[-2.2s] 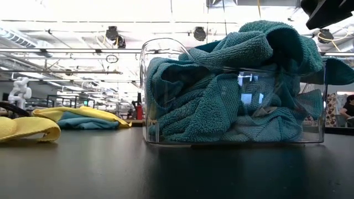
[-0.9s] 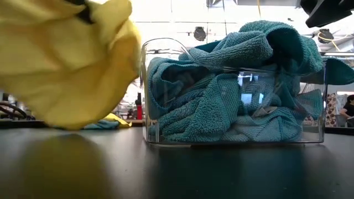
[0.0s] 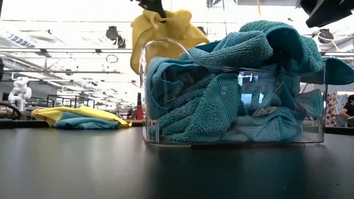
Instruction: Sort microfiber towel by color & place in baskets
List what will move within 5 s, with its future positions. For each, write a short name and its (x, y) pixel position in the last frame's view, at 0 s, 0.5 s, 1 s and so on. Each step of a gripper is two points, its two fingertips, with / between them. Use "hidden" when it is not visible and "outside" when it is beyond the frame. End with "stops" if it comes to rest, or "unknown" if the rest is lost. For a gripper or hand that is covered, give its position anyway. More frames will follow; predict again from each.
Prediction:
crumpled yellow towel: (167, 45) (173, 36) (184, 37) (187, 52) hidden hidden hidden hidden hidden hidden hidden
left gripper: (165, 22)/(166, 23) (171, 14)/(172, 15) (181, 18)/(182, 19) (185, 50)/(186, 51) (185, 87)/(186, 87) (185, 93)/(186, 95) (179, 73)/(179, 75) (172, 49)/(170, 50) (153, 33)/(151, 35) (126, 44)/(124, 45) (113, 78)/(108, 76)
right gripper: (306, 24)/(309, 28) (306, 24)/(309, 28) (306, 24)/(309, 28) (306, 23)/(309, 27) (306, 20)/(309, 24) (306, 23)/(309, 27) (306, 24)/(309, 28) (306, 24)/(309, 28) (305, 19)/(312, 26) (303, 11)/(313, 19) (303, 9)/(307, 13)

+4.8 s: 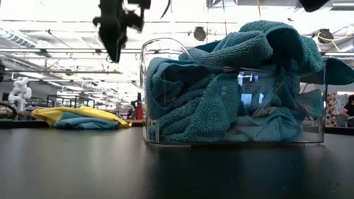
yellow microfiber towel: (82, 116) (82, 116) (82, 116) (90, 104) (98, 92) (113, 74) (132, 52) (133, 47) (134, 42) (141, 38) (169, 39)
left gripper: (118, 62)/(114, 61) (105, 102)/(99, 99) (92, 109)/(84, 108) (98, 88)/(93, 87) (105, 66)/(102, 66) (117, 39)/(116, 39) (136, 11)/(134, 11) (139, 9)/(138, 10) (142, 7)/(141, 8) (148, 8)/(147, 9) (163, 22)/(161, 23)
right gripper: (304, 8)/(308, 12) (302, 11)/(306, 14) (301, 9)/(304, 13) (284, 8)/(298, 14) (266, 6)/(292, 16) (239, 4)/(262, 15) (200, 2)/(205, 12) (175, 5)/(179, 12) (150, 8)/(153, 12) (137, 14)/(139, 16) (169, 32)/(172, 34)

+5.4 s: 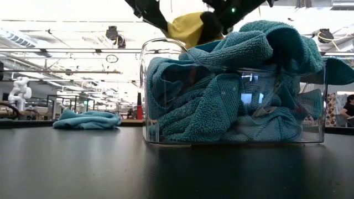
left gripper: (174, 33)/(172, 33) (175, 52)/(173, 52) (176, 71)/(174, 71) (168, 58)/(166, 59) (154, 23)/(152, 25) (174, 52)/(172, 53) (190, 76)/(188, 77) (187, 83)/(185, 84) (183, 95)/(181, 95) (182, 101)/(180, 101) (181, 102)/(180, 102)
right gripper: (195, 46)/(197, 48) (195, 65)/(197, 67) (195, 84)/(197, 85) (198, 85)/(201, 86) (205, 75)/(207, 76) (205, 75)/(207, 76) (205, 75)/(207, 76) (205, 75)/(207, 76) (205, 76)/(207, 77) (211, 64)/(214, 66) (201, 66)/(203, 67)

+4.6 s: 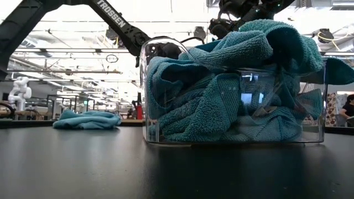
teal microfiber towel: (87, 121) (87, 121) (87, 121) (87, 121) (87, 121) (87, 121) (87, 121) (92, 113) (100, 100) (108, 86) (132, 40)
left gripper: (181, 102)/(180, 102) (181, 102)/(180, 102) (171, 94)/(169, 95) (152, 81)/(150, 81) (131, 69)/(129, 69) (113, 82)/(112, 82) (105, 103)/(101, 101) (104, 103)/(98, 102) (105, 92)/(100, 90) (106, 80)/(102, 79) (122, 31)/(119, 32)
right gripper: (213, 61)/(215, 63) (198, 67)/(200, 69) (197, 84)/(199, 85) (196, 90)/(199, 91) (196, 95)/(199, 96) (198, 79)/(200, 80) (210, 60)/(212, 62) (221, 51)/(224, 53) (229, 45)/(232, 47) (237, 39)/(240, 41) (243, 26)/(245, 29)

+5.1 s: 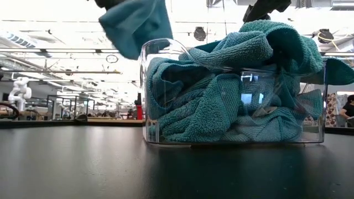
teal microfiber towel: (138, 27) (173, 22) (185, 63) (187, 75) (186, 81) (186, 78) (186, 72) (187, 65) (189, 61) stops
clear bin of teal towels: (233, 98) (233, 98) (233, 98) (231, 99) (225, 99) (225, 99) (230, 99) (235, 98) stops
left gripper: (127, 17)/(125, 17) (163, 7)/(160, 8) (180, 69)/(178, 70) (183, 82)/(180, 83) (179, 88)/(177, 89) outside outside outside outside outside (89, 3)/(99, 14)
right gripper: (243, 23)/(246, 27) (254, 23)/(257, 27) (247, 29)/(250, 32) (241, 44)/(245, 46) (238, 67)/(243, 69) (235, 71)/(239, 73) (230, 59)/(234, 61) (226, 46)/(230, 48) outside outside outside

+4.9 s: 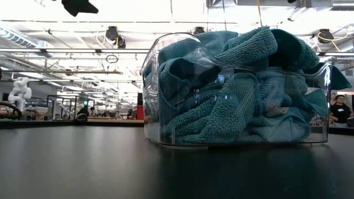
left gripper: (88, 1)/(99, 11) (89, 12)/(98, 26) (92, 37)/(101, 50) (95, 50)/(97, 61) stops
right gripper: outside (290, 1)/(278, 18) (319, 8)/(297, 36) (305, 44)/(299, 55) stops

